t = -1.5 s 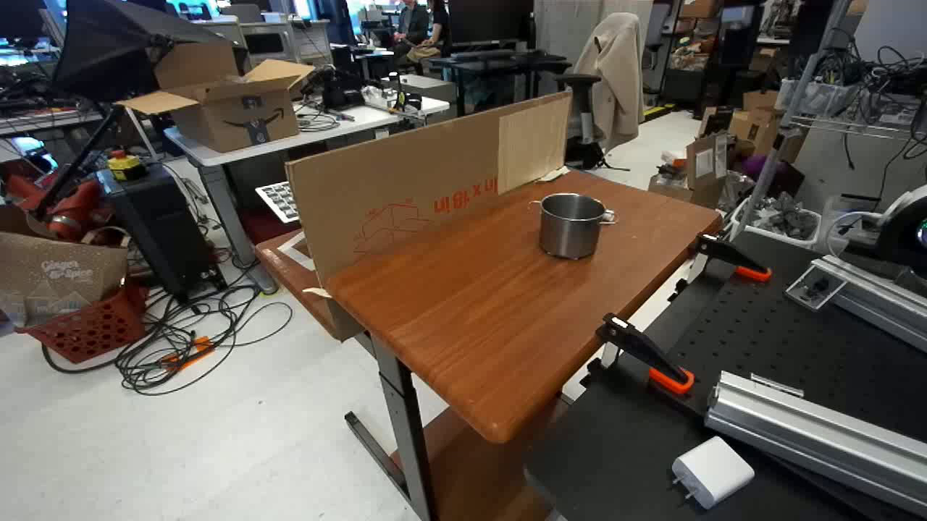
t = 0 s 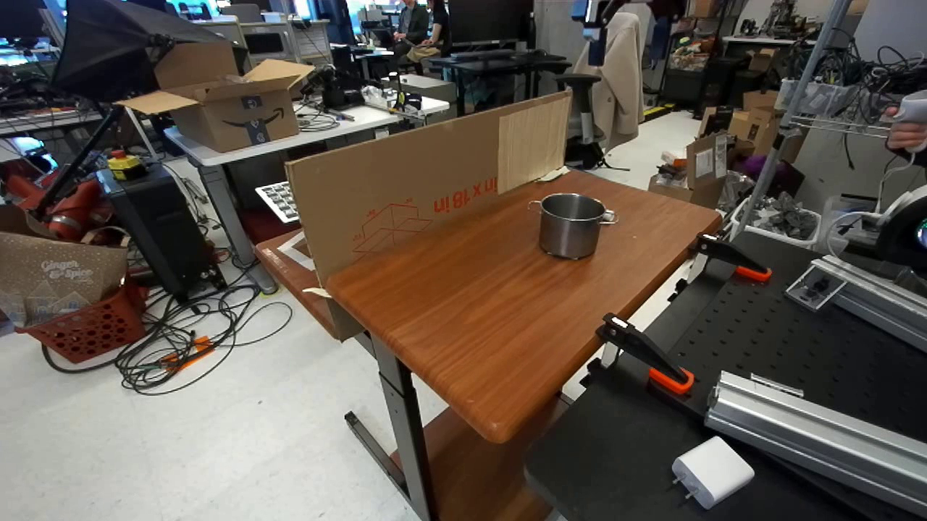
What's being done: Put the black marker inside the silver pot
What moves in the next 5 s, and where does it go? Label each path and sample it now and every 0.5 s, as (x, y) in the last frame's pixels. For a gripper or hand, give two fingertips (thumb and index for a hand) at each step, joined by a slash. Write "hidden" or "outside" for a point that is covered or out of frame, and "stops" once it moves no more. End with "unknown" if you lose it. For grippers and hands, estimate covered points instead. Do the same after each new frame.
black marker with white end: (589, 207) (589, 207) (589, 207) (589, 207) (589, 207) (589, 207) (585, 200) (587, 174) (592, 154) (583, 160) (576, 171)
human hand: (886, 111)/(889, 136) (881, 152)/(886, 176) outside outside outside outside outside outside outside outside outside
gripper: (656, 58)/(600, 64) (640, 108)/(592, 119) (613, 144)/(569, 156) (600, 171)/(559, 184) (587, 196)/(550, 209) (572, 201)/(558, 206) (570, 198)/(562, 201) (580, 156)/(571, 158) (587, 134)/(576, 134) (579, 136)/(568, 137) (576, 141)/(565, 142)

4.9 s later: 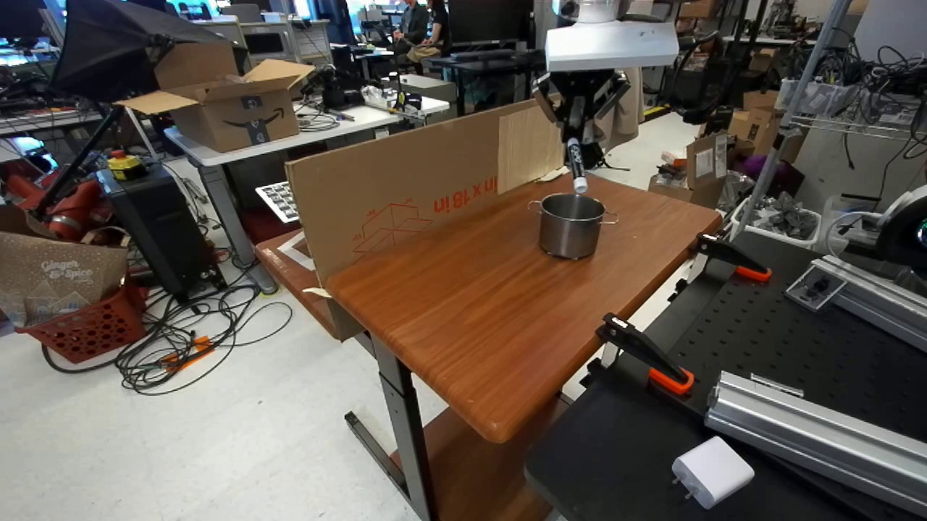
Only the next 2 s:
black marker with white end: (577, 165) (575, 187) (570, 199) stops
gripper: (576, 138)/(565, 139) (575, 160)/(563, 162) (568, 175)/(556, 176) (575, 178)/(545, 182) (588, 168)/(533, 175)

